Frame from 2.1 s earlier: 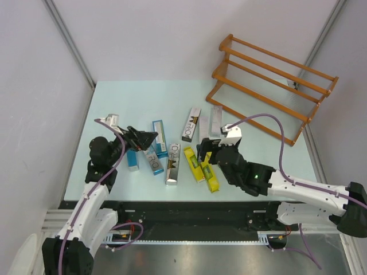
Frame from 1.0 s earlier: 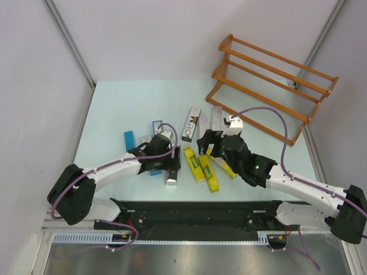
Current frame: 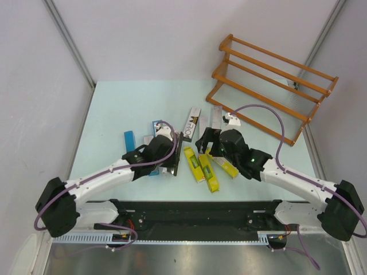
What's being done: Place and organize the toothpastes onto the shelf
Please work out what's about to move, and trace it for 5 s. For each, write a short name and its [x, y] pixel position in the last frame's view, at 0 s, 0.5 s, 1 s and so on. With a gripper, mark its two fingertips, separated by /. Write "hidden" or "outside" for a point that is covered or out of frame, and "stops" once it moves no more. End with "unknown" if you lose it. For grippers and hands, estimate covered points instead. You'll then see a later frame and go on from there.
silver R&O toothpaste box: [174, 154] [176, 155] [180, 156] [183, 156] [201, 148] [238, 147] [243, 148] [246, 148] [246, 150] [245, 151] [244, 153]
robot's left gripper: [169, 158]/[178, 159] [174, 160]/[182, 162] [177, 162]/[186, 165] [178, 161]/[187, 164] [178, 151]/[195, 159] [198, 149]/[207, 162] [217, 157]/[220, 168] [223, 158]/[225, 165] [220, 156]/[225, 163] [225, 160]/[225, 167] [225, 165]/[224, 170]
robot's right gripper: [197, 143]/[215, 144] [178, 144]/[191, 145] [177, 145]/[186, 147] [182, 145]/[186, 146] [204, 138]/[208, 138] [251, 139]/[253, 138] [252, 140]/[254, 139] [254, 139]/[256, 137] [251, 140]/[253, 138] stops

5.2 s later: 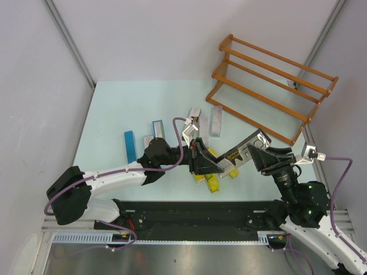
silver R&O toothpaste box: [243, 154] [238, 150] [220, 137] [214, 122] [223, 107] [226, 91] [229, 80] [233, 75] [231, 73] [229, 71] [227, 70]
robot's left gripper: [224, 167]/[224, 170] [219, 162]/[220, 165] [197, 143]/[199, 144] [199, 140]/[202, 140] [212, 118]/[214, 117] [213, 102]/[216, 100] [220, 92]/[222, 89] [222, 88]/[225, 84] [221, 86]/[223, 82] [219, 83]/[221, 78] [218, 83]/[221, 76]
robot's right gripper: [249, 143]/[250, 140] [250, 142]/[253, 138] [252, 133]/[262, 141] [253, 135]/[267, 145] [251, 131]/[266, 141] [244, 132]/[261, 140] [247, 132]/[263, 141] [236, 118]/[249, 125] [227, 105]/[233, 107] [222, 93]/[222, 93] [216, 83]/[217, 84]

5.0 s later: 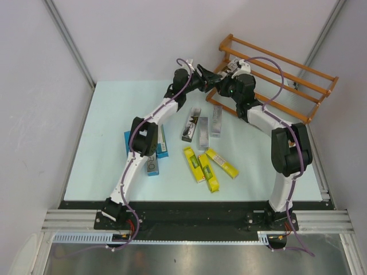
robot's left gripper: [218, 83]/[221, 76] [218, 83]/[222, 74] [215, 86]/[219, 76] [207, 92]/[212, 84] [185, 98]/[196, 94] [165, 126]/[182, 124] [168, 130]/[186, 132] [175, 132]/[191, 135] [183, 130]/[195, 133] [184, 132]/[192, 134] [178, 129]/[187, 130]
robot's right gripper: [216, 83]/[217, 84] [217, 81]/[217, 81] [216, 82]/[216, 82] [215, 83]/[215, 83] [216, 90]/[216, 90] [231, 108]/[237, 110] [242, 122]/[258, 129] [241, 123]/[258, 130] [241, 124]/[258, 130] [239, 124]/[255, 130] [231, 123]/[246, 129]

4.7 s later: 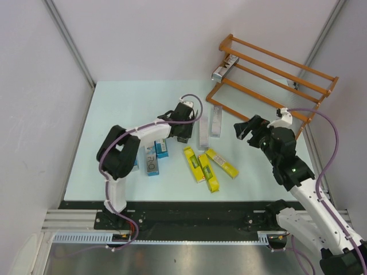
silver R&O toothpaste box: [188, 125] [183, 124] [193, 131] [199, 134] [203, 135] [207, 136] [218, 137] [232, 138] [246, 139] [256, 138] [260, 138]
robot's left gripper: [181, 133]/[190, 134] [175, 132]/[184, 134] [183, 142]/[192, 144] [189, 146]/[198, 149] [186, 145]/[203, 151] [181, 128]/[196, 133] [195, 126]/[201, 130] [197, 127]/[203, 132] [200, 134]/[204, 139] [229, 153]/[230, 159] [238, 154]/[239, 156]
robot's right gripper: [236, 124]/[253, 131] [225, 123]/[239, 129] [199, 129]/[209, 133] [197, 130]/[201, 133] [198, 131]/[200, 132] [208, 129]/[210, 130] [205, 139]/[206, 137] [207, 136]/[209, 134] [249, 133]/[251, 132] [262, 135]/[264, 135] [263, 135]/[264, 135]

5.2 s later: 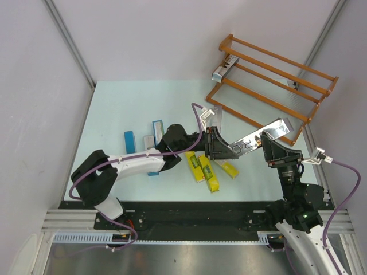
silver R&O toothpaste box: [260, 137] [242, 131] [224, 124] [217, 123] [227, 110] [235, 95] [244, 81] [242, 78] [240, 76] [239, 75] [238, 74]
robot's left gripper: [239, 154]/[239, 156] [233, 149]/[234, 150] [208, 140]/[209, 141] [203, 139]/[205, 139] [219, 124]/[222, 122] [233, 105]/[235, 102] [239, 93]/[241, 89] [231, 92]/[234, 87] [231, 89]/[235, 82] [230, 89]/[236, 79] [230, 90]/[236, 79]
robot's right gripper: [263, 135]/[264, 135] [260, 134]/[265, 135] [260, 133]/[266, 137] [256, 130]/[265, 136] [255, 129]/[265, 135] [244, 118]/[258, 124] [243, 107]/[253, 111] [240, 106]/[249, 109] [235, 105]/[238, 105] [229, 99]/[230, 99] [226, 91]/[226, 91]

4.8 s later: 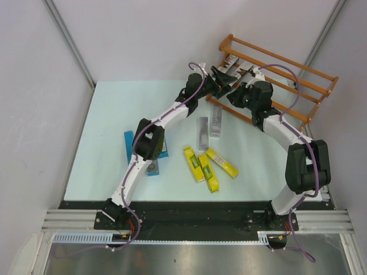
robot's left gripper: [230, 89]/[236, 79] [230, 90]/[236, 80] [230, 90]/[235, 80] [225, 93]/[230, 83] [216, 98]/[223, 89] [190, 113]/[203, 109] [159, 137]/[177, 135] [149, 139]/[169, 138] [151, 131]/[169, 129] [150, 130]/[167, 128] [157, 131]/[166, 130]
robot's right gripper: [228, 96]/[228, 96] [224, 91]/[224, 91] [229, 91]/[229, 91] [228, 90]/[228, 90] [226, 88]/[226, 88] [214, 102]/[214, 102] [208, 130]/[217, 129] [210, 137]/[230, 136] stops

